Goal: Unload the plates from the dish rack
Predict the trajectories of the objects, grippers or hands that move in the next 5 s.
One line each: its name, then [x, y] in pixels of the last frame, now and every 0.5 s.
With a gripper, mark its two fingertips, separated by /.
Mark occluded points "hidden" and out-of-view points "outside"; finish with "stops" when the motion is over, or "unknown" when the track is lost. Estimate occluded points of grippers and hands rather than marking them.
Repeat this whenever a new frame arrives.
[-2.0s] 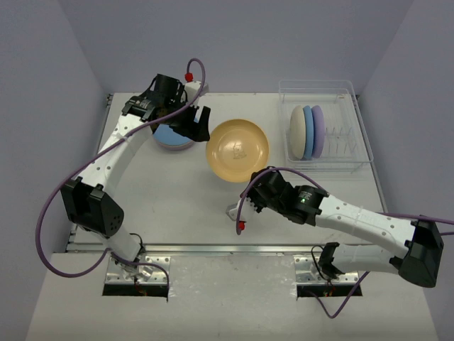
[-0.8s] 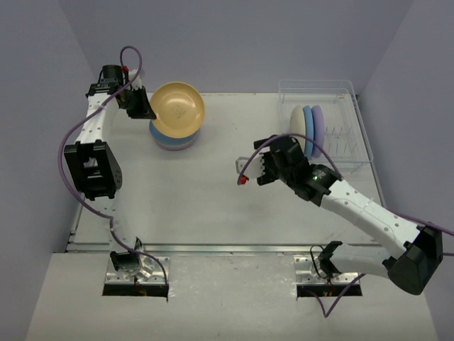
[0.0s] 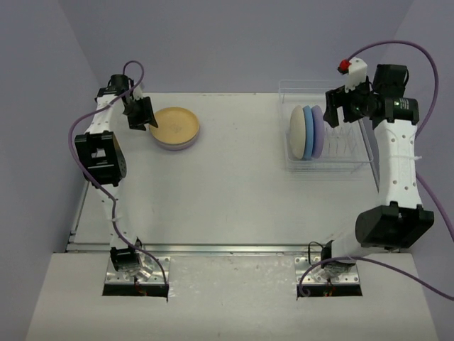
purple plate: [317, 131] [317, 131] [317, 131] [318, 131] [324, 126] [323, 113] [252, 122] [239, 148] [226, 145] [220, 146] [177, 109]
robot's left gripper: [148, 129]/[157, 127] [143, 115]/[159, 113] [159, 117]/[177, 119] [158, 115]/[177, 117] [157, 114]/[177, 117] [156, 114]/[177, 115] [155, 107]/[176, 109] [178, 123]/[193, 129] [194, 135]/[202, 140] [198, 138]/[198, 138] [152, 106]/[152, 106]
robot's right gripper: [325, 117]/[346, 108] [326, 117]/[333, 117] [321, 122]/[326, 123] [316, 128]/[317, 129] [330, 119]/[330, 119] [340, 102]/[340, 102] [261, 152]/[261, 152] [252, 170]/[252, 170] [242, 167]/[242, 167] [250, 170]/[244, 158] [282, 154]/[289, 129]

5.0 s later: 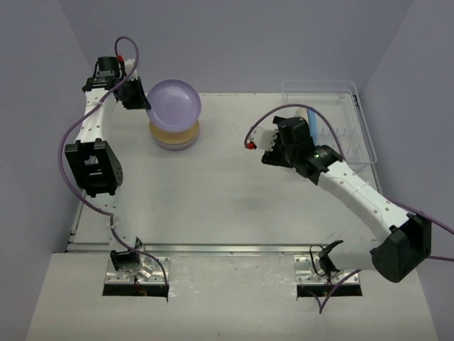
purple plate: [174, 106] [175, 125] stops
blue plate: [310, 133] [310, 133] [310, 133] [310, 133] [310, 133] [317, 130] [319, 120] [319, 97] [252, 121] [224, 136] [214, 134]
robot's left gripper: [152, 107]/[152, 107] [151, 124]/[159, 123] [145, 113]/[158, 111] [152, 122]/[168, 122] [156, 125]/[172, 126] [157, 125]/[173, 126] [155, 125]/[174, 125] [152, 113]/[173, 113] [160, 105]/[180, 110] [188, 128]/[200, 134] [199, 132]/[199, 132]
robot's right gripper: [284, 151]/[293, 126] [318, 135]/[341, 123] [323, 126]/[331, 125] [317, 120]/[323, 121] [309, 127]/[311, 128] [319, 123]/[319, 123] [324, 112]/[324, 112] [313, 107]/[313, 107] [254, 163]/[254, 163] [234, 164]/[234, 164] [236, 165]/[234, 163]

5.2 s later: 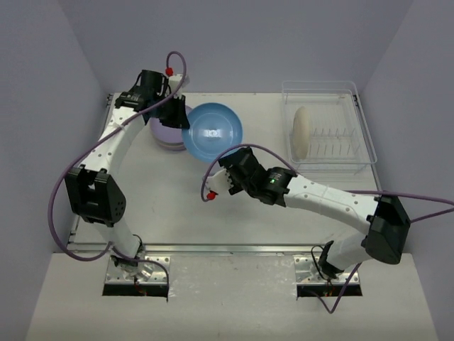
blue plate: [212, 132] [175, 110] [175, 120] stops
cream plate: [301, 133] hidden [301, 133] [301, 133] [301, 133] [301, 133] [303, 131] [311, 121] [313, 105] [261, 130] [242, 144]
robot's left gripper: [188, 126]/[188, 126] [155, 110]/[155, 110] [148, 119]/[160, 117] [129, 97]/[153, 97] [134, 111]/[159, 114] [140, 112]/[164, 116] [141, 112]/[165, 116] [141, 113]/[165, 117] [143, 111]/[167, 114] [170, 111]/[191, 119] [200, 129]/[212, 138]
robot's right gripper: [246, 166]/[242, 149] [293, 142]/[302, 126] [317, 135]/[336, 125] [312, 126]/[329, 124] [305, 124]/[313, 126] [301, 127]/[302, 128] [304, 124]/[304, 124] [313, 117]/[313, 117] [313, 110]/[313, 110] [270, 165]/[270, 165] [256, 165]/[256, 165]

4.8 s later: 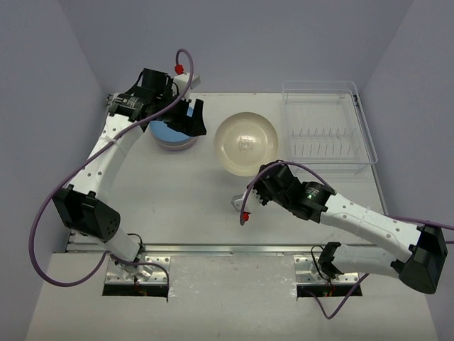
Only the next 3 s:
cream plate: [246, 144] [235, 143] [233, 146] [183, 110] [175, 116] [174, 121] [174, 121]
robot's left gripper: [192, 124]/[207, 132] [206, 136]/[212, 140] [209, 138]/[209, 138] [161, 114]/[161, 114] [154, 122]/[154, 122] [142, 122]/[161, 118] [127, 125]/[152, 129]
robot's right gripper: [261, 168]/[261, 168] [252, 166]/[252, 166] [257, 175]/[245, 158] [276, 167]/[275, 142] [287, 165]/[304, 144] [293, 161]/[314, 150] [312, 161]/[334, 160]

